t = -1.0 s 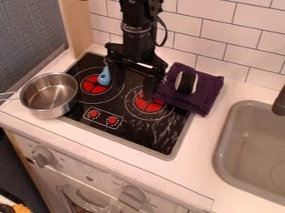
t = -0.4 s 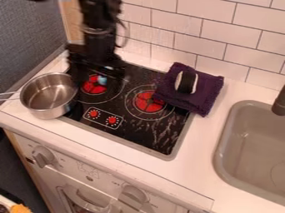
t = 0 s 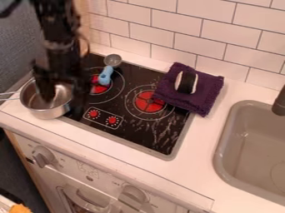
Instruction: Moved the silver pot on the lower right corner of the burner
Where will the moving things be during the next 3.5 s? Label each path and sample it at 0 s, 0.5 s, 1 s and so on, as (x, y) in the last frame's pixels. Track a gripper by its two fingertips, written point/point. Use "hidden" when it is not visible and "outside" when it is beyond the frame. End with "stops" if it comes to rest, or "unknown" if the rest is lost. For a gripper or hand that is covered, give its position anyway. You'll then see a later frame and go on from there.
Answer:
silver pot: (48, 96) (47, 97) (55, 94) (88, 91) (146, 110) (150, 117) (151, 118) (152, 119)
black robot gripper: (48, 102)/(79, 107) (56, 107)/(79, 114) (73, 104)/(84, 108) (111, 101)/(116, 104) (162, 128)/(167, 132) (155, 129)/(165, 136) (128, 99)/(156, 112) (90, 83)/(123, 95)

